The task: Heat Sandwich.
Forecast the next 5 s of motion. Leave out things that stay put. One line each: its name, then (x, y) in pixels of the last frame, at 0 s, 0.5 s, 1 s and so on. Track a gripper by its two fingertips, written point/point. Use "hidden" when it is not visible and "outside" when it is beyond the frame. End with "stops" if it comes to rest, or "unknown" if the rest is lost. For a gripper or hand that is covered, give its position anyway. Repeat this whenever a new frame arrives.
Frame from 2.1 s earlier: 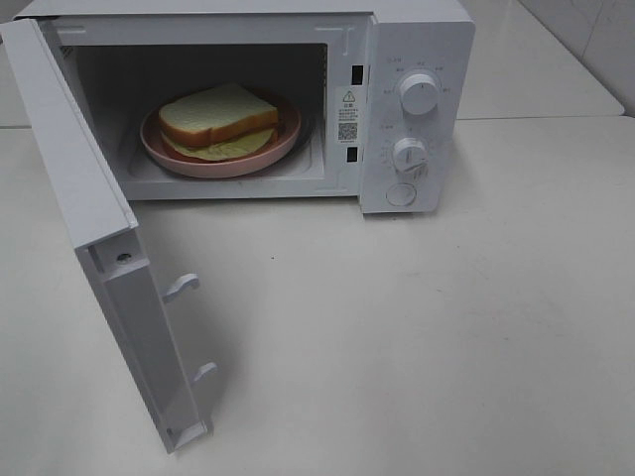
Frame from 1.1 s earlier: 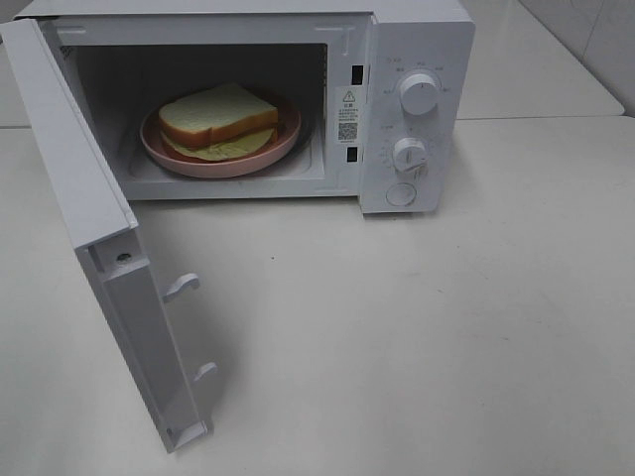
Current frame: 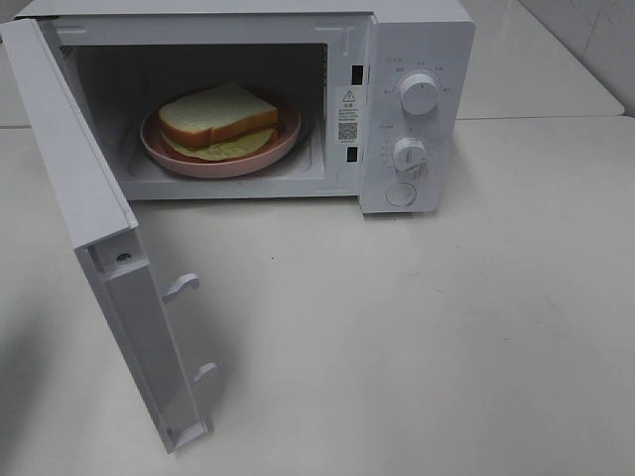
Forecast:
white microwave door: (104, 228) (104, 228) (124, 216) (162, 190) (191, 156) (201, 131) (200, 122) stops
left gripper: outside outside (46, 167)/(50, 174) (100, 153)/(104, 159) (152, 130)/(157, 135) (207, 104)/(214, 108) (250, 95)/(257, 98) (281, 97)/(288, 99) (296, 99)/(303, 102) (292, 108)/(299, 111) (286, 173)/(292, 178)

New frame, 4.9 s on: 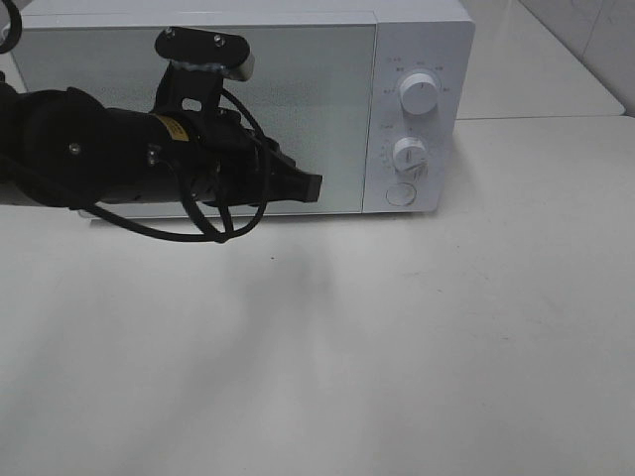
left gripper: (284, 158)/(291, 163) (302, 269)/(297, 281) (170, 275)/(163, 288) outside outside outside outside outside outside outside outside

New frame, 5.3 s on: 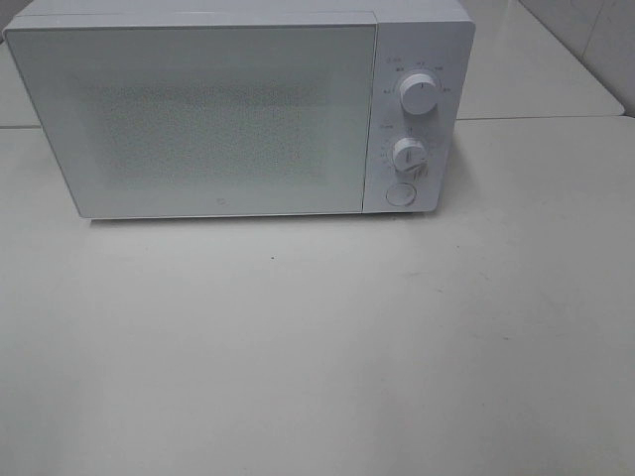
right gripper: outside outside outside outside outside (571, 131)/(576, 119) (508, 129)/(520, 120) (446, 134)/(472, 130) (414, 148)/(449, 147) (402, 169)/(443, 169) (385, 164)/(430, 164)

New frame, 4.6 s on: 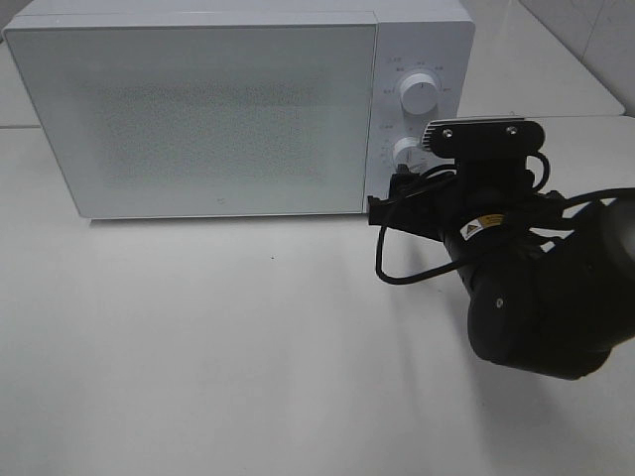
right gripper: (400, 174)/(442, 174) (381, 162)/(428, 162) (376, 155)/(423, 155) (383, 152)/(424, 152) (394, 151)/(424, 152) (395, 149)/(424, 156) (398, 144)/(420, 162) (405, 140)/(413, 168) (411, 140)/(408, 169) stops

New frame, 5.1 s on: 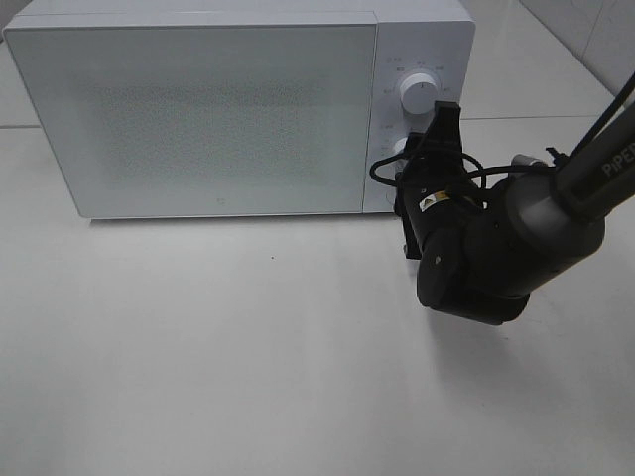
right gripper: (415, 140)/(404, 170) (423, 138)/(410, 181) (431, 140)/(427, 188) (410, 167)/(425, 191) (410, 229)/(407, 196) (423, 265)/(421, 249) (537, 255)/(530, 235) (627, 248)/(617, 223) outside outside outside

